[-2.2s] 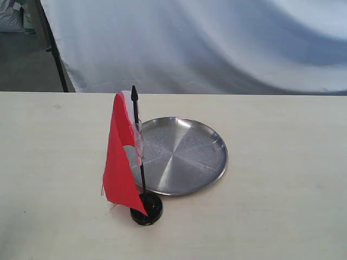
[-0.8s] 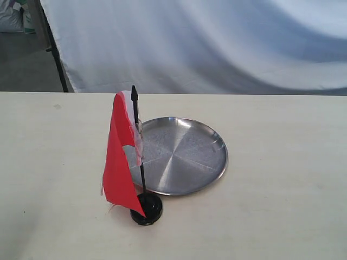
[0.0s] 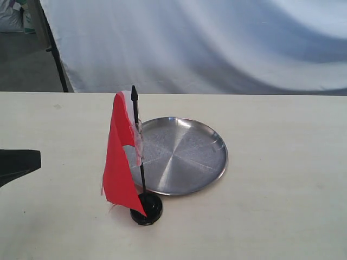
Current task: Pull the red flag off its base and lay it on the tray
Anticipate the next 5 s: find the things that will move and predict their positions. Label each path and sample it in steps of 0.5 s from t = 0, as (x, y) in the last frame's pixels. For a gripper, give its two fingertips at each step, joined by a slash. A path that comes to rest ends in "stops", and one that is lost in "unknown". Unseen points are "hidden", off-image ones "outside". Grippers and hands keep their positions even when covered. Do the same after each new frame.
red flag on black pole: (124, 157) (124, 157) (124, 157) (124, 157) (124, 157) (124, 157) (124, 157) (128, 153) (134, 147) (135, 139) (146, 140)
robot's left gripper: (5, 133)/(5, 133) (22, 133)/(22, 133) (29, 170)/(29, 170) (37, 178)/(37, 178) (27, 120)/(27, 120) (72, 115)/(72, 115) (88, 174)/(88, 174) (83, 189)/(115, 195) (116, 162)/(144, 168) (111, 146)/(140, 152) (127, 144)/(130, 145)

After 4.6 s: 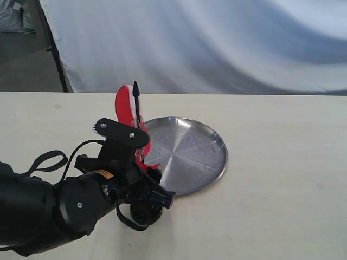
red flag on black pole: (136, 138) (149, 140) (147, 132) (139, 120) (150, 119) (158, 124) (165, 128) (177, 126) (188, 121) (182, 142) (178, 151)
robot's left gripper: (110, 144)/(139, 150) (130, 145)/(132, 146) (129, 143)/(131, 143) (116, 120)/(118, 121) (135, 109)/(136, 109) (135, 93)/(136, 93) (136, 96)/(137, 96) (165, 125)/(166, 125) (165, 117)/(166, 116) (160, 127)/(164, 124) (156, 134)/(171, 124)

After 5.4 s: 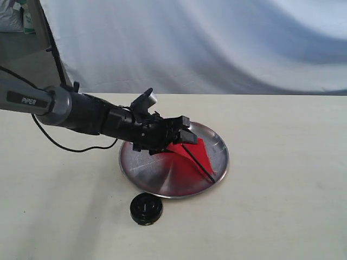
robot's left gripper: (154, 126)/(170, 115) (143, 101)/(155, 96) (110, 69)/(110, 69) outside outside outside outside outside outside outside outside

